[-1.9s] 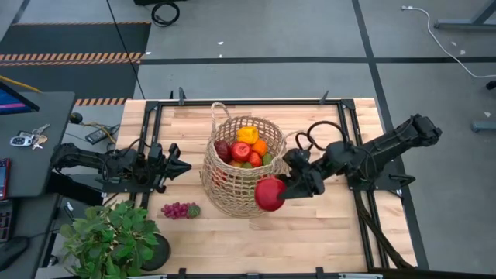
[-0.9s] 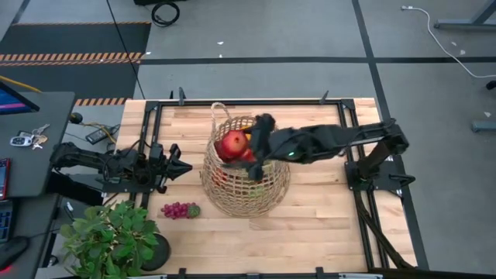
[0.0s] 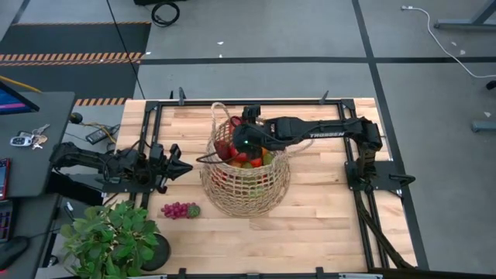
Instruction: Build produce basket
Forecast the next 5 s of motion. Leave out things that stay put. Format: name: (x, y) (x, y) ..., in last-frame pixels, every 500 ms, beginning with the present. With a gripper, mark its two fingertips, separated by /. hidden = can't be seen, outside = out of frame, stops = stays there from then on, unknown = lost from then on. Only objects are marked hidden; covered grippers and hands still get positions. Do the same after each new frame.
red pomegranate: (238, 129) (243, 141) (249, 142) (251, 140) (249, 135) (245, 130) (242, 129) (247, 129) (250, 143) (254, 146) (257, 152)
robot's left gripper: (192, 167)/(192, 168) (192, 167)/(192, 168) (192, 167)/(192, 168) (192, 167)/(192, 168) (184, 156)/(183, 156) (171, 137)/(170, 138) (186, 134)/(186, 134) (214, 138)/(214, 138) (245, 139)/(245, 139) (247, 140)/(247, 140) (241, 136)/(241, 136)
robot's right gripper: (243, 137)/(242, 116) (243, 153)/(243, 132) (248, 157)/(253, 137) (252, 151)/(259, 132) (251, 149)/(253, 129) (245, 142)/(249, 124) (240, 141)/(246, 123) (246, 141)/(251, 123) (247, 154)/(248, 134) (250, 154)/(253, 133) (255, 139)/(258, 118)

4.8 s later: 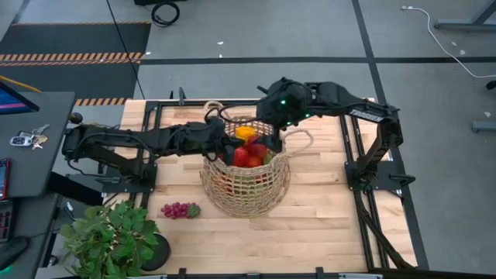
red pomegranate: (257, 148) (258, 159) (260, 170) (261, 177) stops
robot's left gripper: (244, 140)/(244, 140) (229, 128)/(229, 128) (204, 129)/(204, 129) (196, 146)/(196, 146) (190, 181)/(190, 181) (194, 189)/(193, 191) (196, 185)/(195, 187) (198, 180)/(197, 185) (194, 181)/(193, 188) (185, 186)/(188, 199) (184, 190)/(185, 204)
robot's right gripper: (252, 145)/(254, 123) (264, 129)/(268, 106) (285, 122)/(290, 103) (294, 122)/(301, 106) (314, 114)/(317, 99) (314, 127)/(313, 116) (330, 133)/(323, 122) (332, 138)/(323, 129) (325, 142)/(317, 134) (315, 148)/(313, 135) (312, 151)/(312, 136)

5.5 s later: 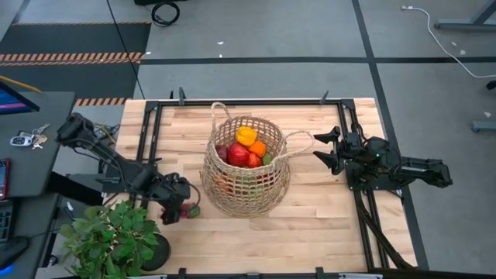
purple grape bunch: (181, 210) (181, 210) (181, 209) (186, 207) (190, 205) (198, 182) (215, 145) (247, 124) (266, 135) (261, 151) (262, 158)
robot's left gripper: (184, 198)/(185, 213) (182, 202)/(181, 217) (180, 202)/(180, 213) (180, 206)/(180, 211) (187, 202)/(187, 207) (195, 180)/(193, 183) (204, 140)/(201, 143) (243, 114)/(244, 119) (264, 130)/(266, 134) (253, 147)/(255, 152) (254, 141)/(259, 154)

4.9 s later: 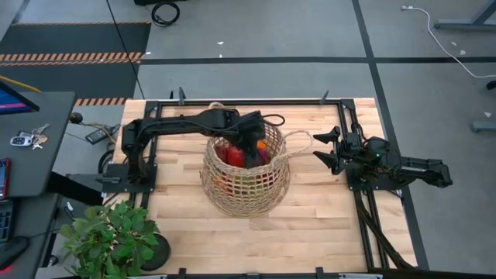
robot's left gripper: (253, 145)/(258, 156) (252, 125)/(257, 139) (223, 121)/(225, 128) (194, 121)/(195, 125) (176, 126)/(175, 128) (184, 137)/(183, 139) (192, 148)/(191, 150) (193, 154)/(193, 155) stops
robot's right gripper: (313, 151)/(312, 135) (313, 151)/(312, 135) (313, 150)/(312, 135) (312, 150)/(312, 135) (312, 150)/(312, 135) (312, 150)/(312, 135) (307, 157)/(308, 143) stops

